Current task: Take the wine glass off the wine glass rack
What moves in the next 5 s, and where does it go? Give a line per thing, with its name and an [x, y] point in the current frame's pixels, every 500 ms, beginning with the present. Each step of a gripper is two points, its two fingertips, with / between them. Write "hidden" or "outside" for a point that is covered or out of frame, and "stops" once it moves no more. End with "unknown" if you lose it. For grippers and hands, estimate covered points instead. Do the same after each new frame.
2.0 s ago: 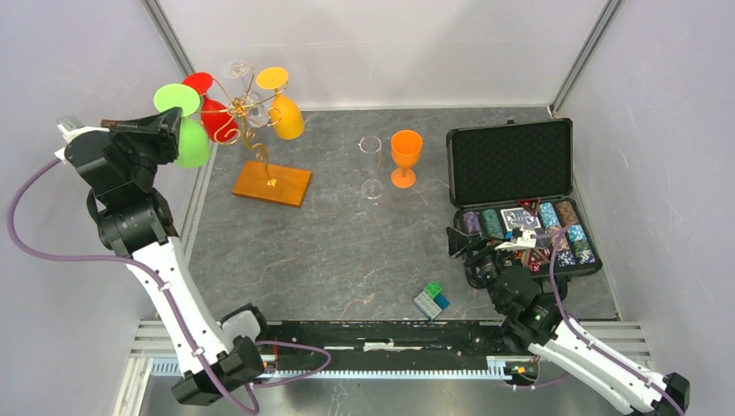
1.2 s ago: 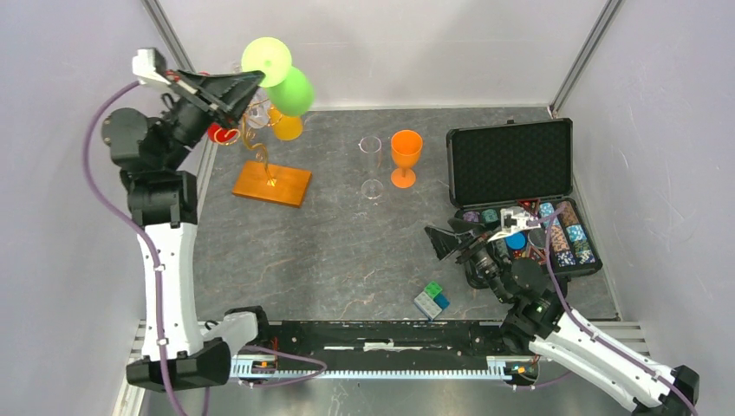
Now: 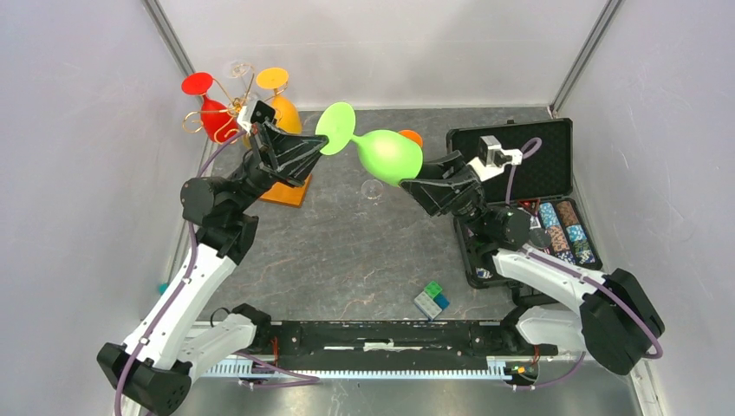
green wine glass: [377, 147] [373, 145] [406, 129] [424, 141] [432, 187] [428, 201] [418, 198] [407, 193] stops
robot's left gripper: [328, 136]/[328, 136] [325, 135]/[325, 135] [348, 156]/[324, 136] [329, 180]/[344, 171] [313, 187]/[337, 181] [312, 191]/[337, 186] [308, 194]/[334, 190] [306, 196]/[332, 192] [296, 179]/[325, 174] [273, 117]/[305, 104] [251, 101]/[268, 84]
robot's right gripper: [401, 179]/[397, 165] [396, 169]/[396, 169] [429, 168]/[429, 168] [427, 173]/[427, 173] [435, 202]/[435, 202] [426, 211]/[426, 211] [419, 207]/[419, 207] [411, 193]/[418, 186] [404, 186]/[422, 170] [414, 188]/[435, 173] [412, 205]/[431, 190]

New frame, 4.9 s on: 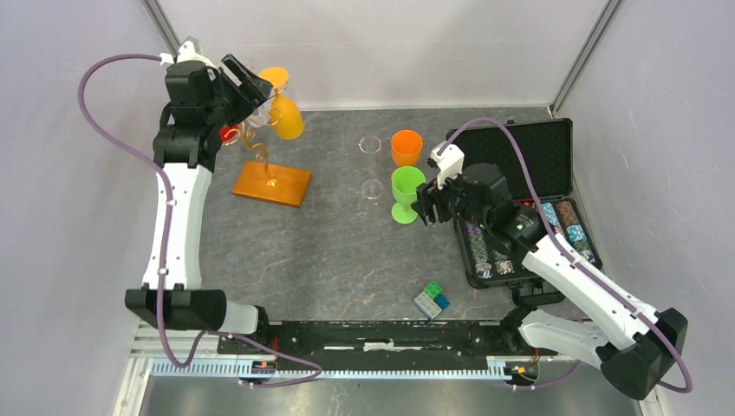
yellow wine glass: [281, 106] [281, 106] [281, 106] [275, 105] [281, 100] [280, 101] [278, 101] [268, 102] [274, 89] [288, 69] [341, 101]
robot's left gripper: [249, 102]/[270, 84] [255, 92]/[263, 80] [260, 86]/[263, 78] [263, 78]/[263, 78] [266, 75]/[266, 75] [271, 74]/[271, 74] [261, 75]/[261, 75] [252, 77]/[252, 77] [255, 65]/[255, 65] [268, 53]/[268, 53] [314, 73]/[314, 73]

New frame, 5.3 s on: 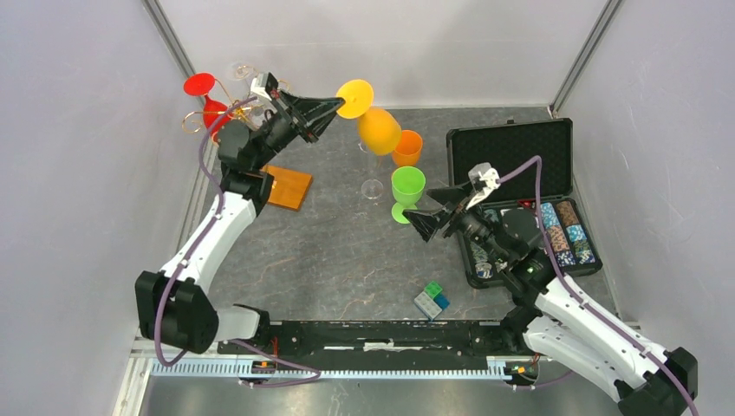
yellow wine glass: [372, 121] [369, 150] [366, 155] [364, 162] [365, 163] [371, 148] [377, 160] [372, 194] stops
robot's left gripper: [343, 98]/[343, 98] [324, 130]/[324, 130] [310, 134]/[310, 134] [301, 142]/[301, 142] [300, 146]/[300, 146] [321, 163]/[300, 149] [268, 170]/[294, 161] [232, 182]/[265, 170] stops
robot's right gripper: [405, 209]/[426, 190] [413, 192]/[422, 175] [409, 205]/[402, 178] [399, 196]/[394, 183] [395, 190]/[395, 190] [388, 168]/[388, 168] [385, 176]/[385, 176] [373, 207]/[373, 207] [369, 208]/[369, 208] [368, 210]/[368, 210] [364, 203]/[368, 194]

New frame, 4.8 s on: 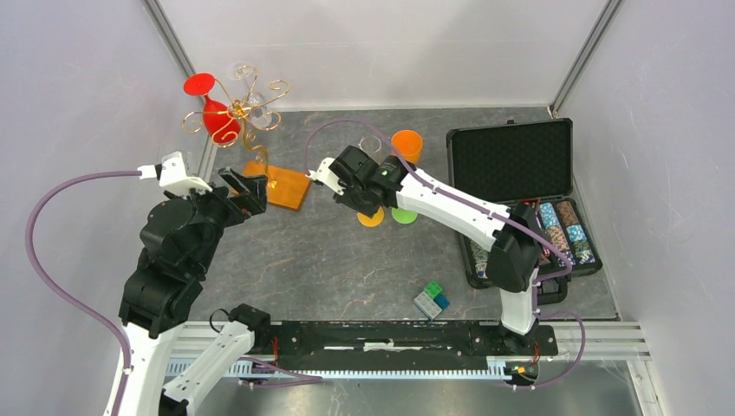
robot's left gripper: [230, 186]/[263, 174] [229, 180]/[263, 168] [223, 134]/[259, 115] [186, 106]/[207, 83] [183, 107]/[189, 92] [192, 102]/[196, 90] [193, 95]/[194, 87] [193, 88]/[194, 87] [198, 84]/[198, 84] [192, 83]/[192, 83] [195, 76]/[195, 76]
robot's right gripper: [366, 208]/[369, 201] [360, 199]/[369, 183] [371, 192]/[388, 173] [377, 207]/[393, 190] [385, 224]/[400, 207] [381, 228]/[394, 211] [379, 229]/[390, 214] [379, 231]/[389, 218] [384, 225]/[394, 213] stops

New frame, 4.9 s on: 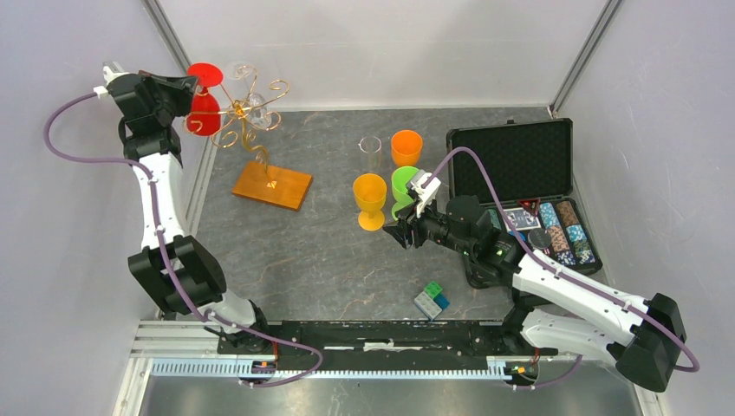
red wine glass: [204, 101] [217, 98] [206, 107] [184, 108] [173, 79] [232, 74] [309, 104] [346, 132] [346, 141] [347, 149] [349, 154]
robot's left gripper: [195, 77]/[195, 77] [208, 76]/[208, 76] [199, 83]/[199, 83] [182, 88]/[182, 88] [159, 58]/[159, 58] [197, 55]/[197, 55] [291, 94]/[291, 94] [302, 125]/[302, 125] [288, 132]/[288, 132] [288, 132]/[288, 132] [283, 137]/[283, 137]
robot's right gripper: [384, 225]/[394, 213] [384, 225]/[394, 213] [384, 225]/[394, 213] [384, 227]/[396, 213] [382, 231]/[398, 212] [381, 231]/[400, 207] [386, 219]/[406, 198] [390, 195]/[394, 173] [371, 192]/[367, 176] [380, 196]/[374, 170] [374, 177]/[373, 172]

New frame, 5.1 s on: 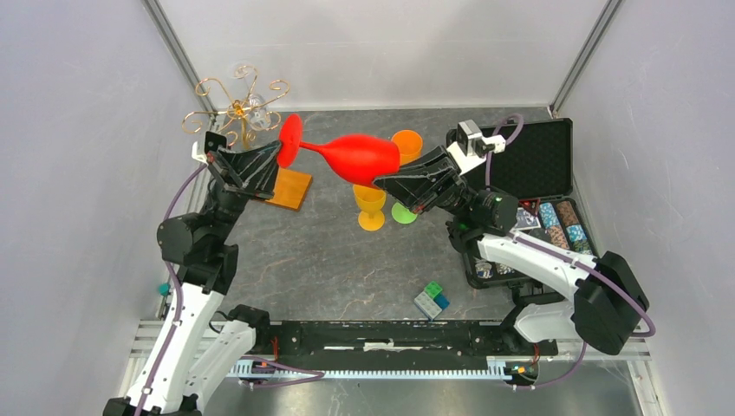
red wine glass: [349, 155] [376, 143] [395, 173] [414, 225] [429, 229] [425, 228] [424, 232] stops
robot's left gripper: [282, 138]/[282, 138] [297, 148]/[260, 134] [287, 147]/[288, 146] [274, 158]/[294, 155] [272, 158]/[293, 156] [272, 158]/[293, 156] [270, 159]/[292, 156] [267, 128]/[291, 118] [231, 84]/[254, 62] [228, 81]/[232, 70] [226, 82]/[229, 70]
robot's right gripper: [373, 175]/[373, 175] [394, 169]/[394, 169] [404, 197]/[404, 197] [423, 237]/[423, 237] [432, 244]/[432, 244] [428, 243]/[428, 242] [421, 243]/[428, 230] [408, 229]/[423, 203] stops

